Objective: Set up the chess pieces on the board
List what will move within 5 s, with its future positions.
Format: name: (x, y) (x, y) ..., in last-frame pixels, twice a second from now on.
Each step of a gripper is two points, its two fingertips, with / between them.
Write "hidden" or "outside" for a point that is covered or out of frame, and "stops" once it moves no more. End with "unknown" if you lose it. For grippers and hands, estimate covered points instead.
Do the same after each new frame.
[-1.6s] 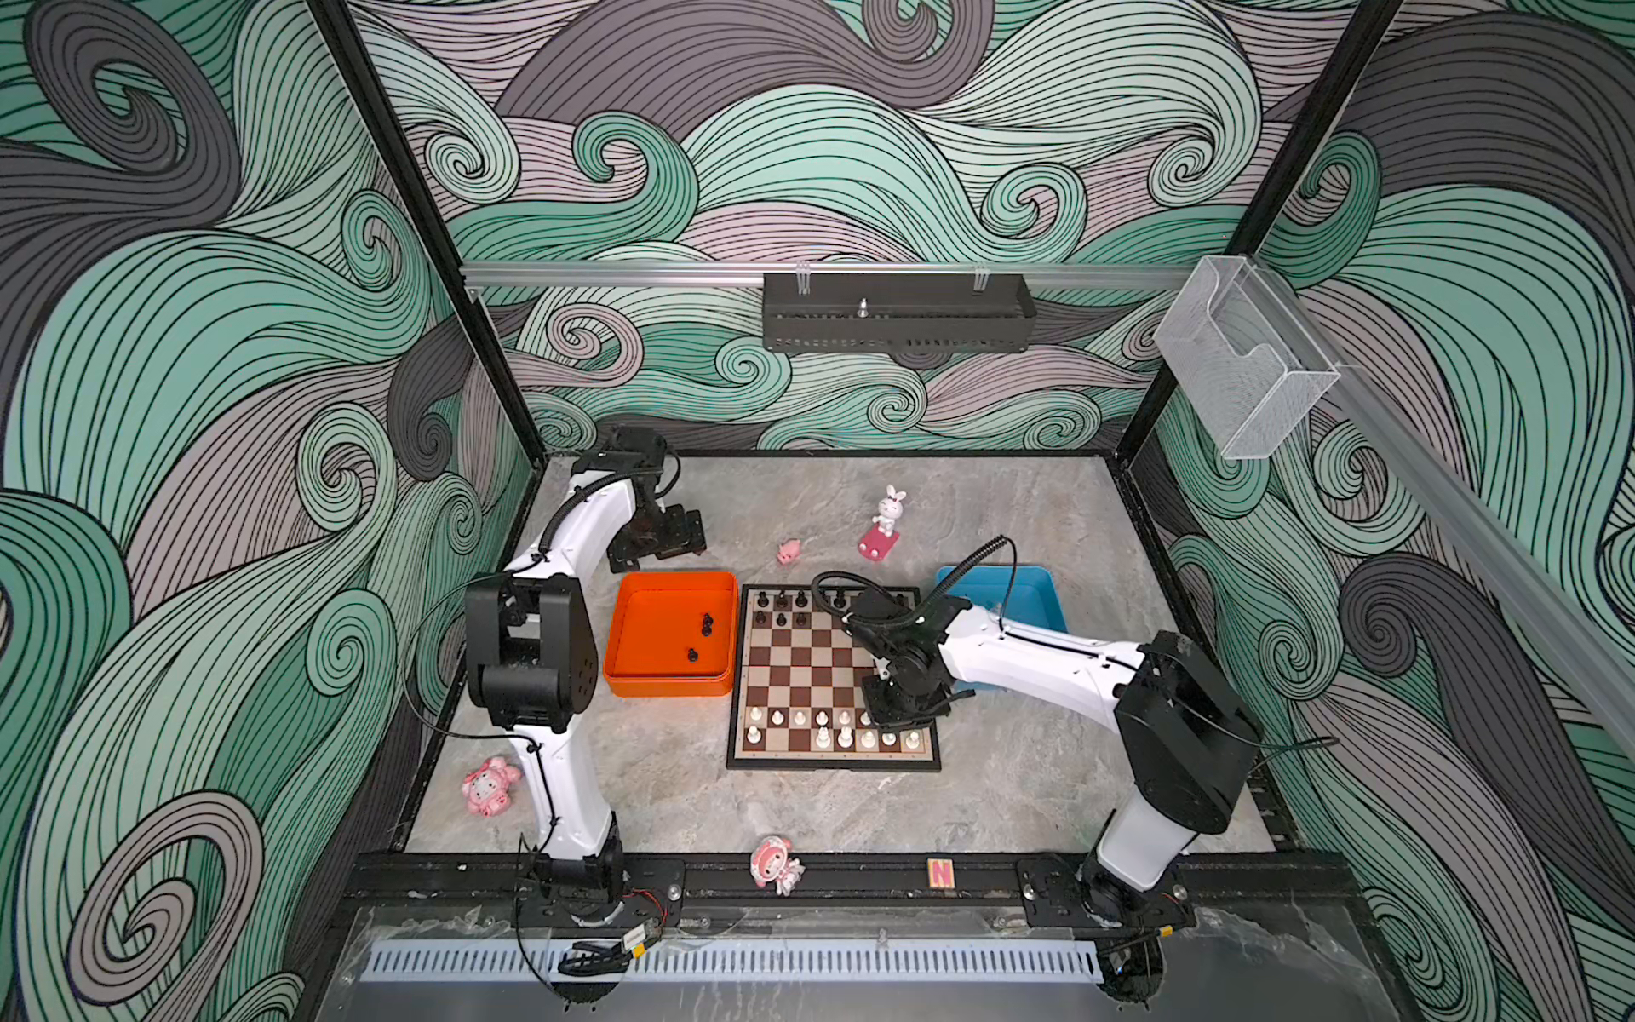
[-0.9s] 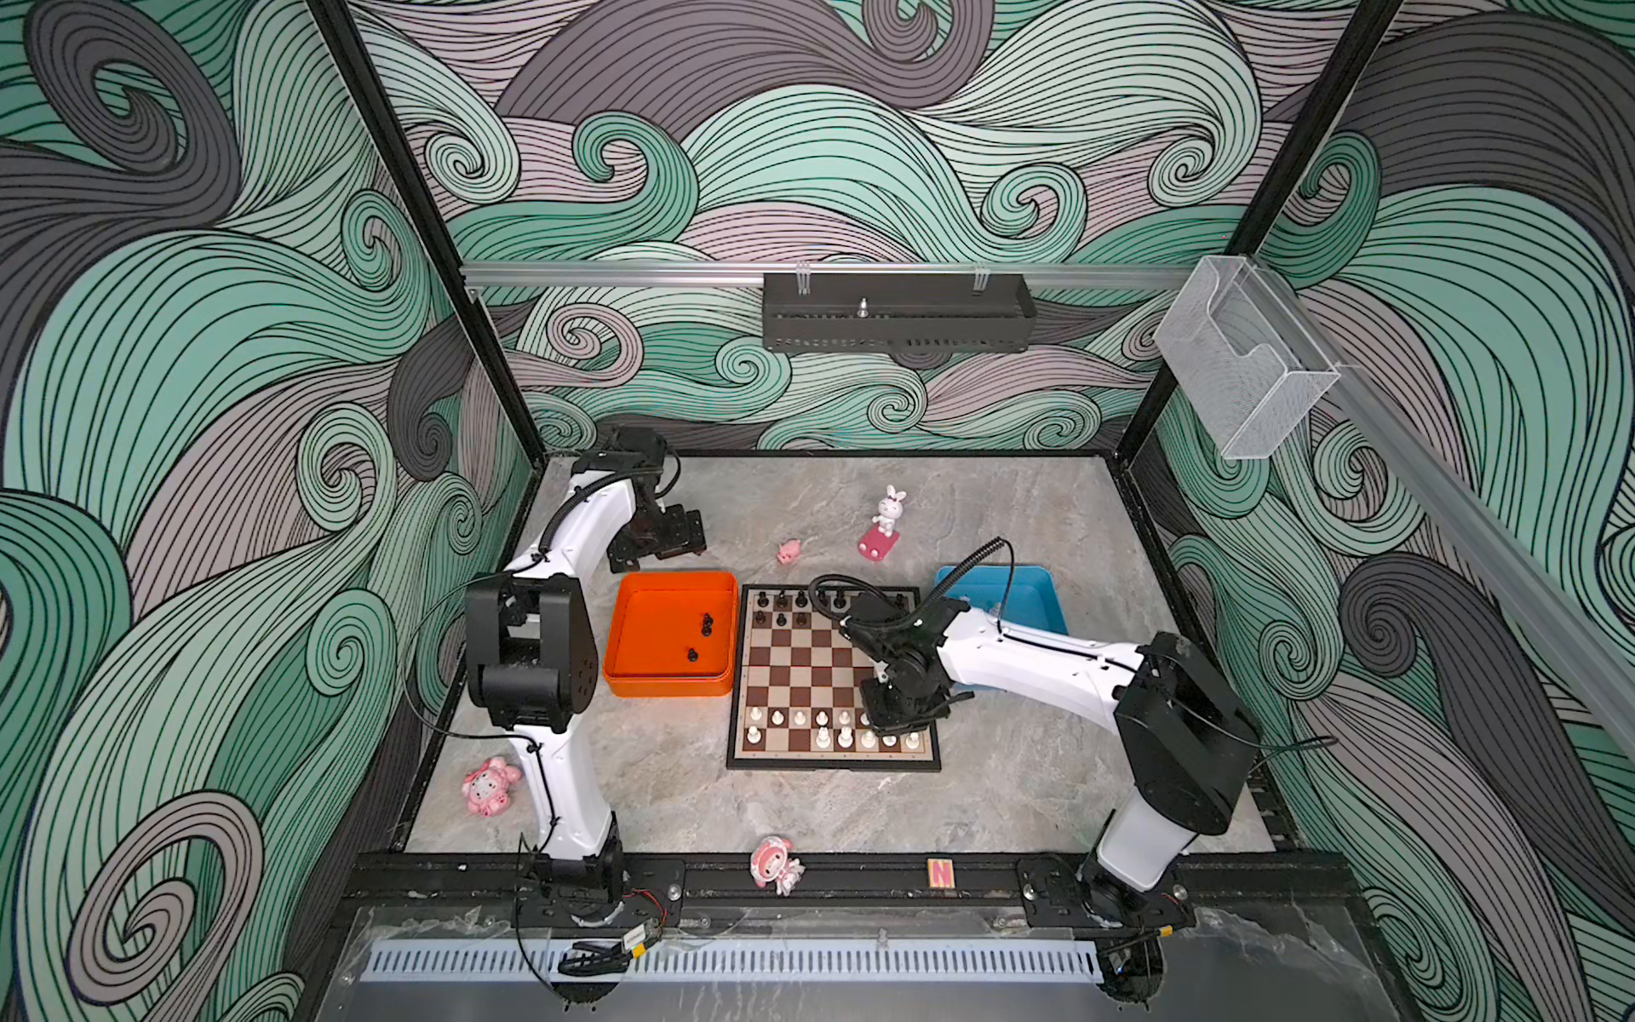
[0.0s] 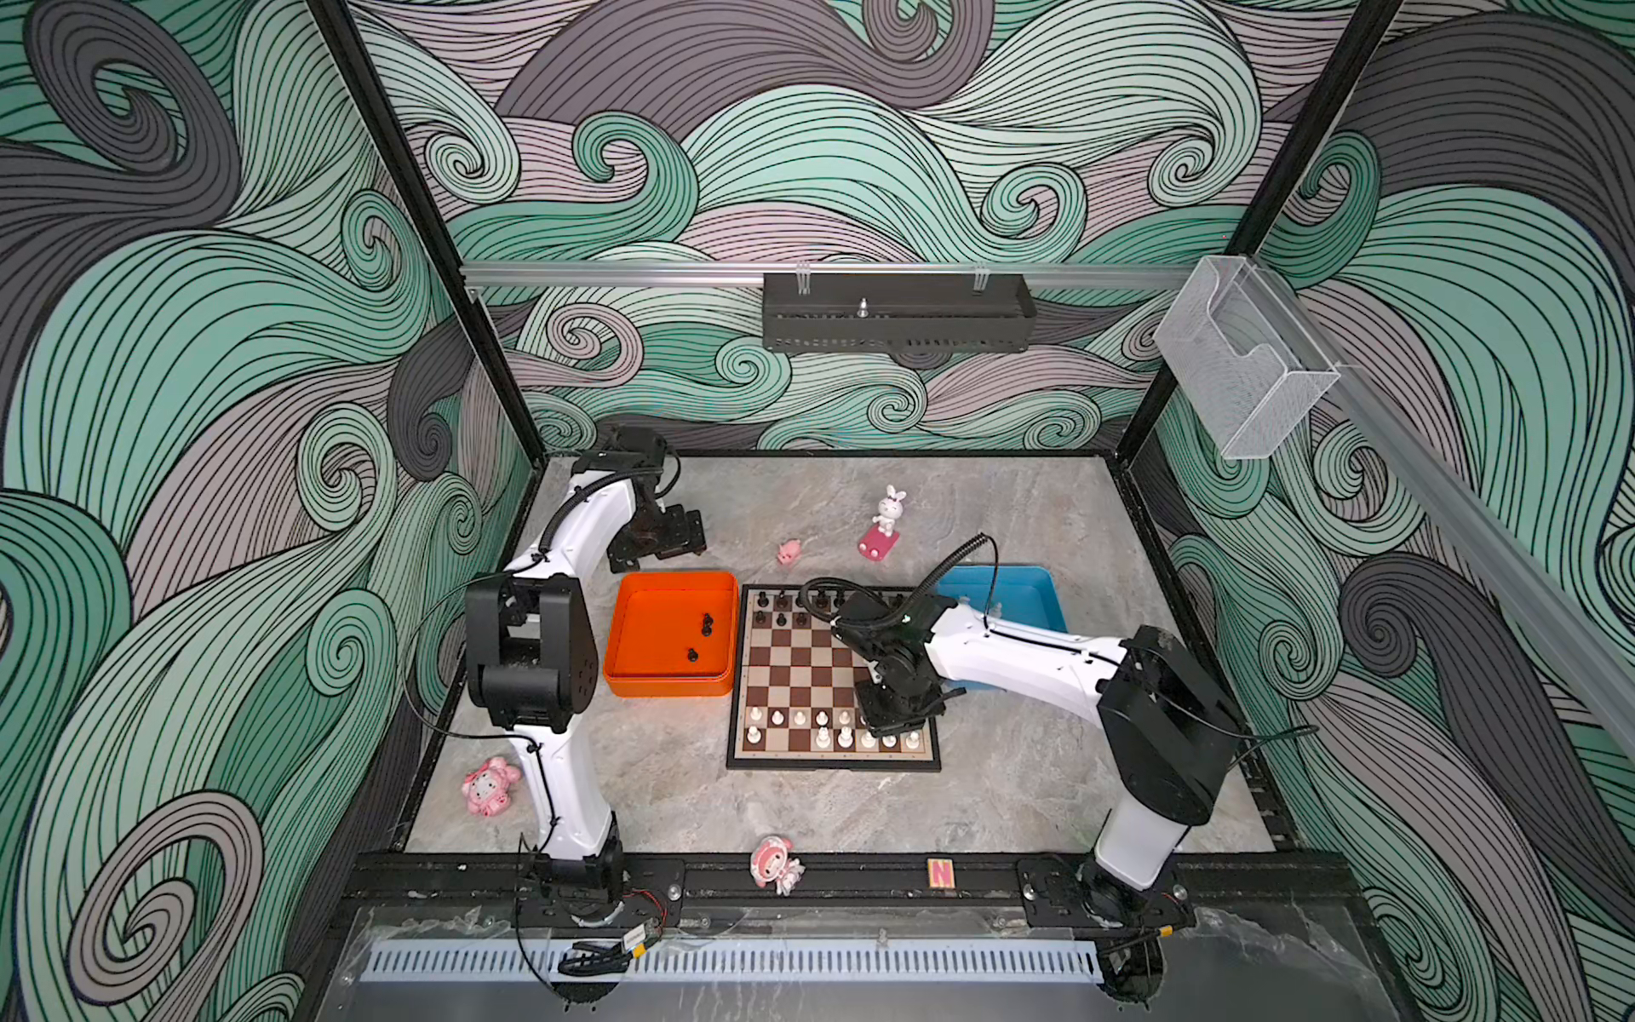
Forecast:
robot's left gripper: (640, 567)/(697, 551) (640, 567)/(697, 551) (640, 567)/(697, 551) (640, 567)/(697, 551) (640, 567)/(697, 551) (640, 567)/(697, 551) (641, 567)/(699, 552) (636, 637)/(693, 624) (657, 652)/(701, 645) (671, 654)/(702, 650) (680, 647)/(701, 645)
robot's right gripper: (886, 732)/(891, 731) (888, 734)/(898, 731) (889, 734)/(893, 733) (887, 735)/(891, 734) (886, 735)/(891, 734) (881, 734)/(899, 729) (874, 685)/(915, 675) (934, 581)/(1000, 582) (942, 592)/(1003, 595) stops

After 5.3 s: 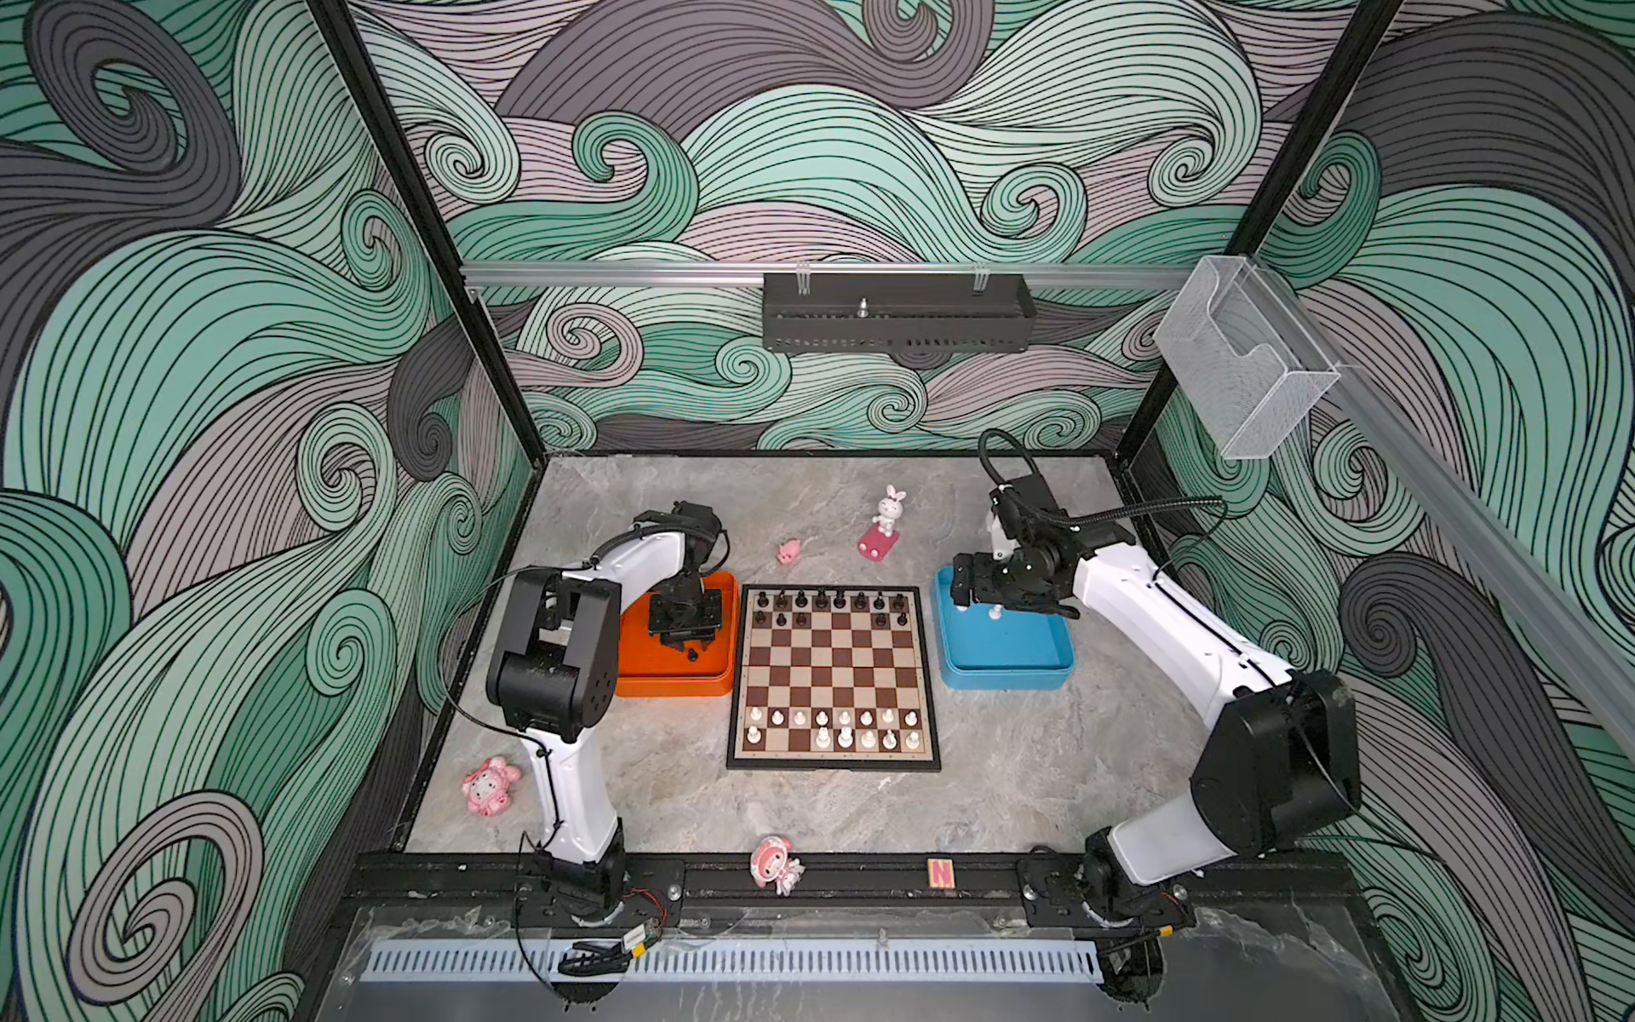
black pawn: (692, 654) (692, 654) (692, 654) (692, 654) (692, 654) (693, 646) (708, 606) (782, 594) (813, 606) (820, 613) (820, 618)
robot's left gripper: (684, 649)/(705, 647) (684, 649)/(703, 647) (688, 648)/(698, 648) (686, 649)/(699, 648) (687, 650)/(697, 650) (686, 654)/(692, 654) (705, 606)/(711, 606) (792, 595)/(798, 597) (817, 607)/(823, 609) stops

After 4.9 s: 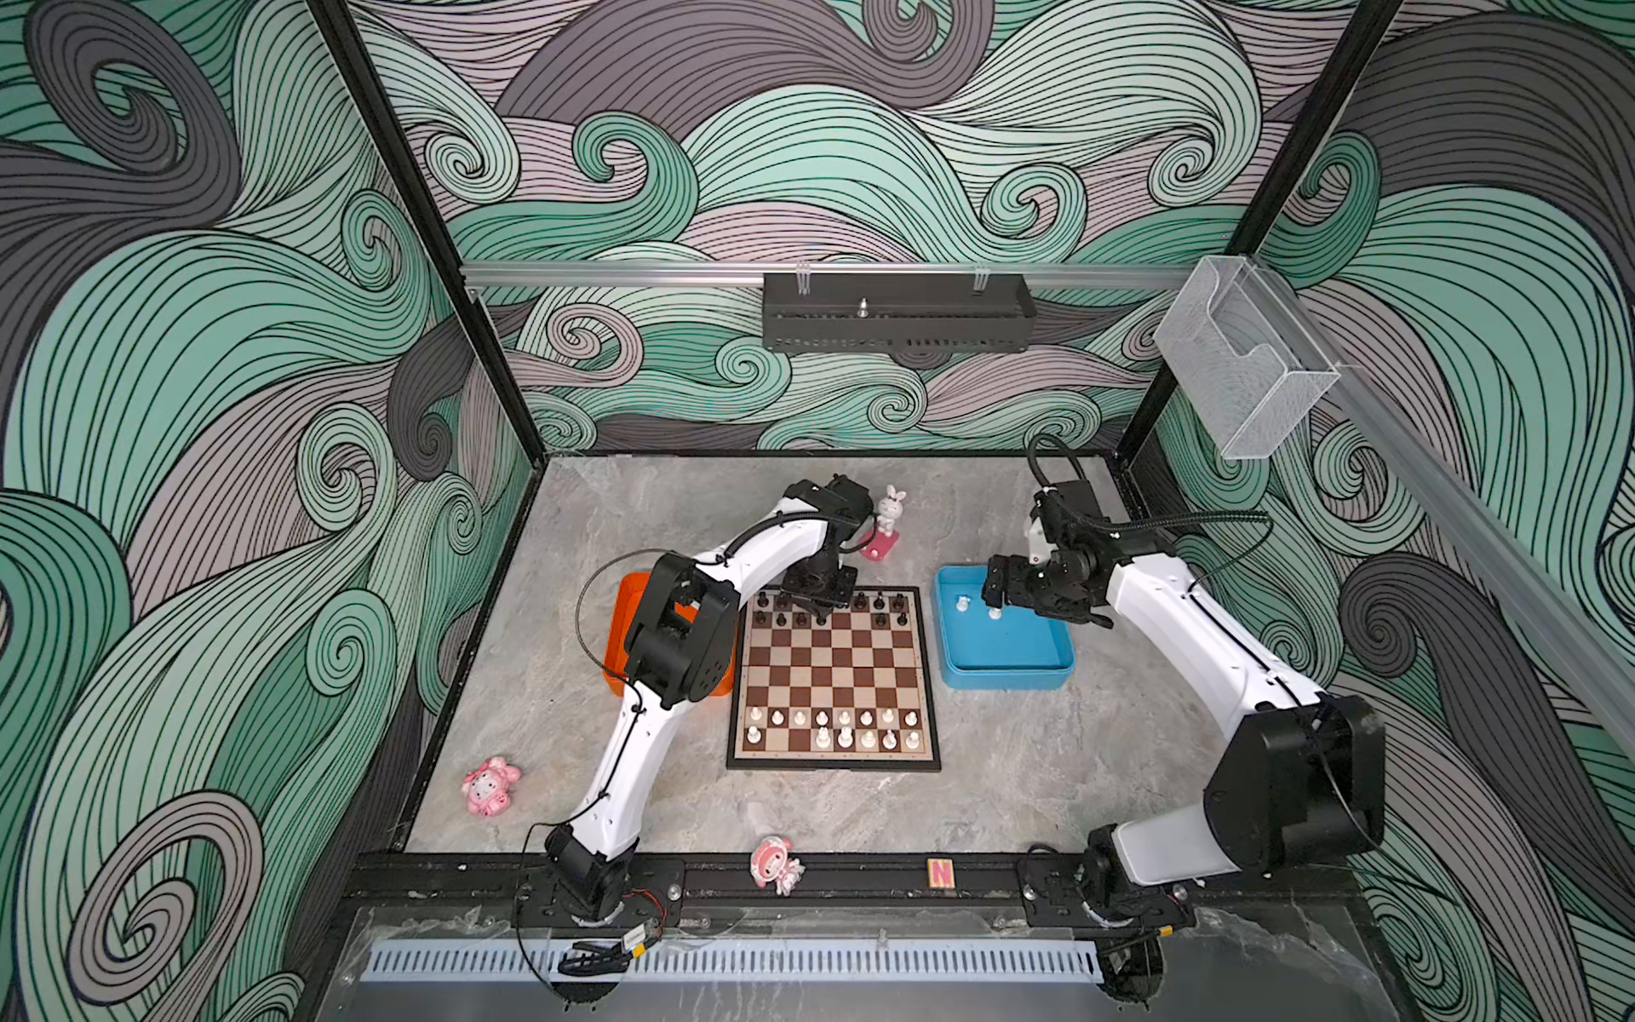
white chess piece: (994, 613) (994, 613) (994, 613) (994, 613) (994, 613) (994, 613) (994, 613) (994, 613) (975, 610) (955, 607) (882, 647)
robot's left gripper: (820, 614)/(825, 615) (813, 612)/(833, 617) (812, 606)/(840, 612) (805, 567)/(845, 573) (697, 548)/(741, 542) (670, 560)/(713, 550) (668, 560)/(711, 550) (669, 562)/(712, 551) (669, 562)/(712, 551) (668, 564)/(711, 552) (643, 563)/(684, 547)
robot's right gripper: (984, 594)/(1042, 606) (984, 595)/(1041, 606) (984, 595)/(1042, 607) (980, 592)/(1037, 605) (987, 590)/(1031, 599) (994, 594)/(1025, 600) (991, 605)/(1014, 609) (991, 606)/(1007, 609) (995, 609)/(1001, 611) (989, 591)/(995, 592) (857, 635)/(862, 633)

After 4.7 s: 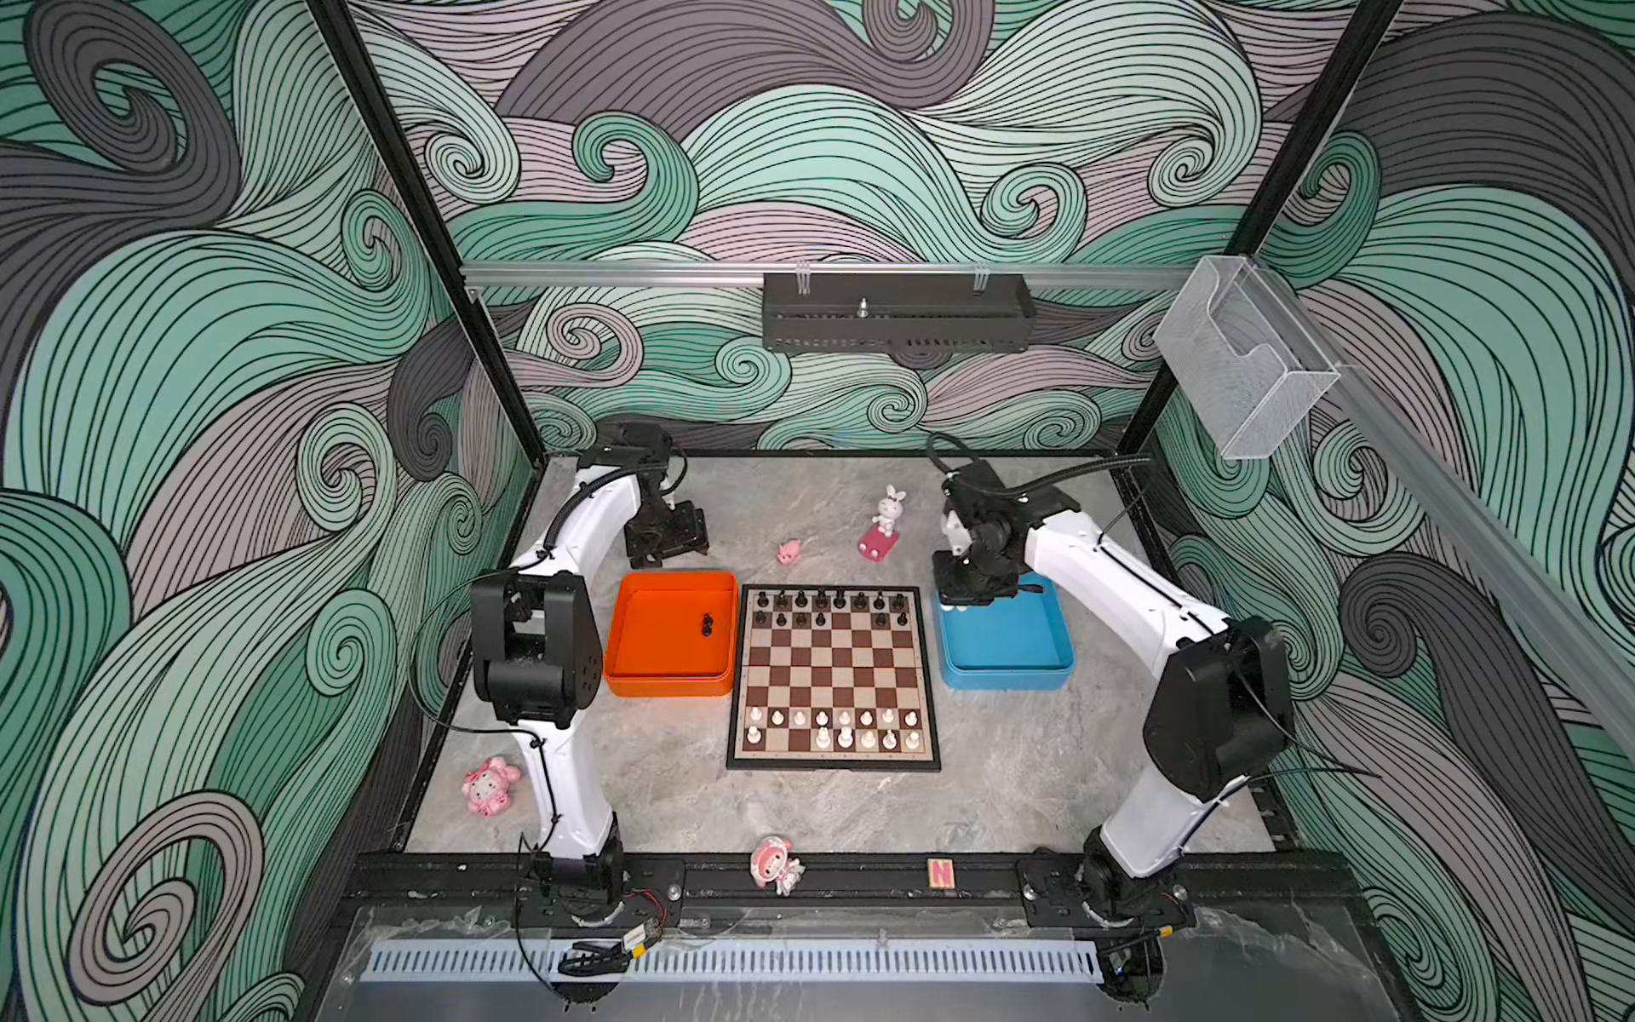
white chess piece: (948, 606) (838, 675) (790, 719) (784, 733) stops
robot's left gripper: (663, 563)/(705, 551) (628, 565)/(669, 547) (601, 567)/(639, 543) (607, 567)/(643, 543) (609, 567)/(645, 542) (611, 567)/(647, 542) (611, 568)/(647, 542) (612, 569)/(648, 544) (612, 570)/(648, 545) (642, 575)/(683, 556) (678, 611)/(714, 603)
robot's right gripper: (946, 600)/(951, 600) (816, 665)/(821, 662) (801, 717)/(806, 714) (801, 735)/(806, 731) (801, 738)/(807, 733) (796, 735)/(803, 730) (795, 737)/(804, 731) (794, 738)/(805, 729) (782, 711)/(811, 692) (848, 595)/(909, 582) (939, 593)/(1004, 597)

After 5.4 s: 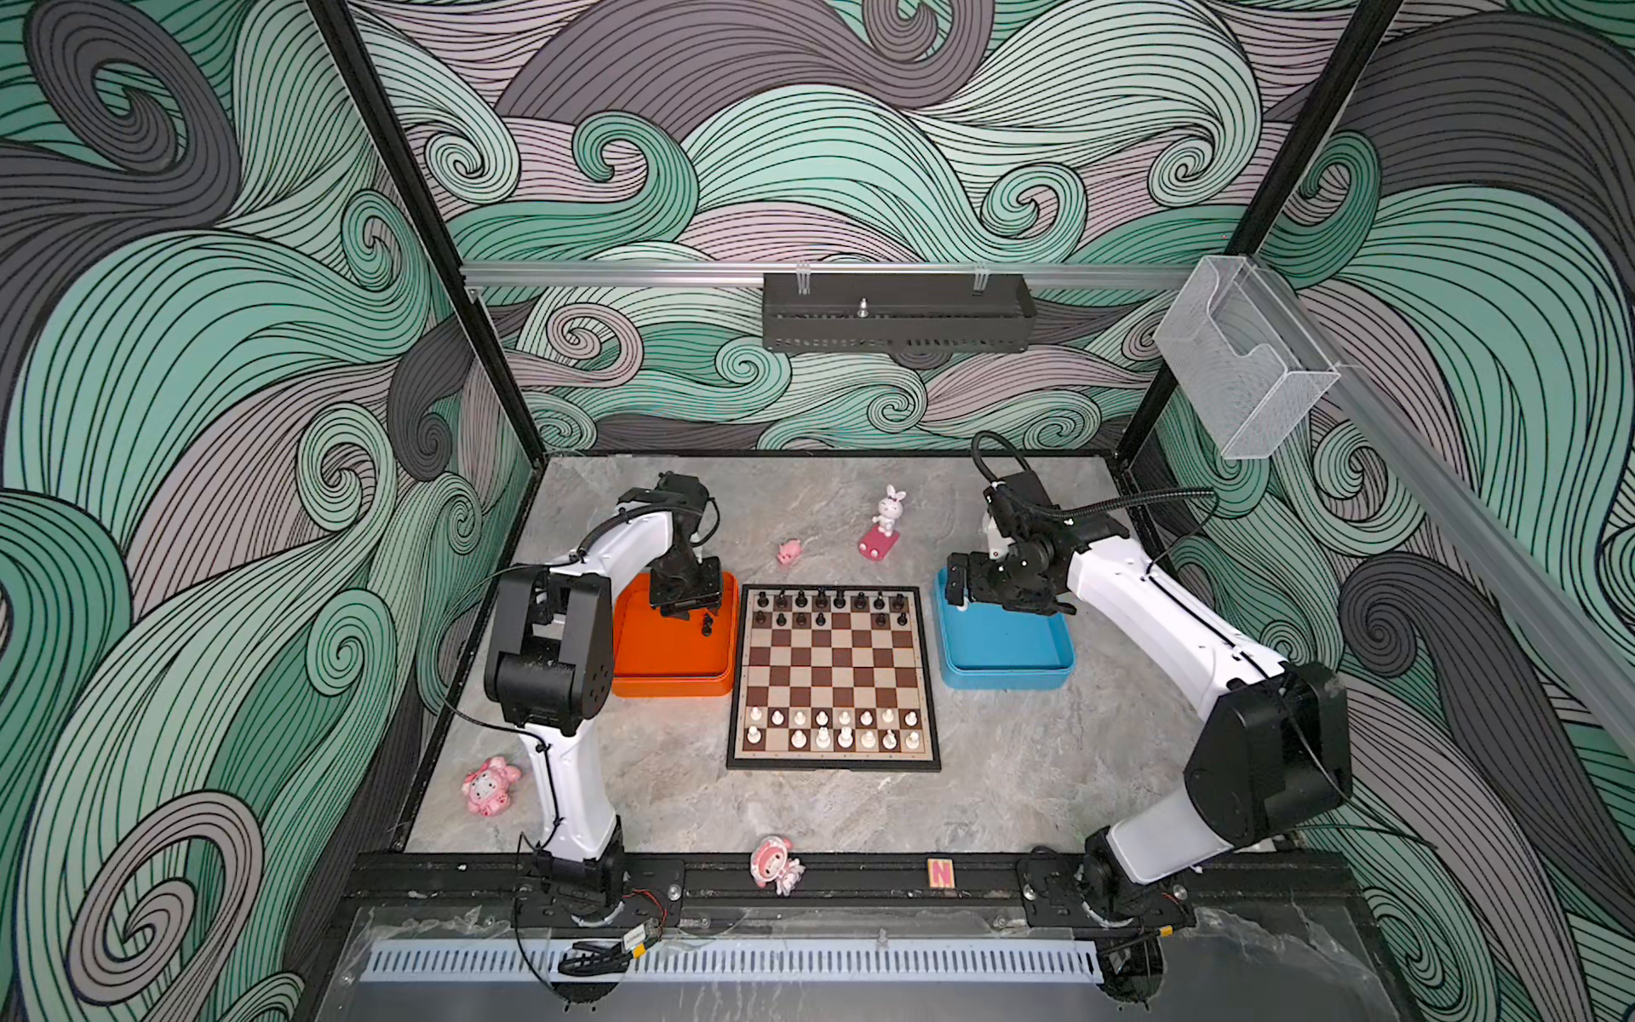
black pawn: (705, 629) (705, 629) (705, 629) (704, 629) (700, 629) hidden hidden (837, 609) stops
robot's left gripper: (691, 617)/(718, 613) (698, 625)/(718, 622) (701, 630)/(715, 628) (702, 629)/(708, 629) (696, 623)/(700, 623) (749, 562)/(754, 562) (827, 599)/(831, 600) (836, 605)/(841, 607) stops

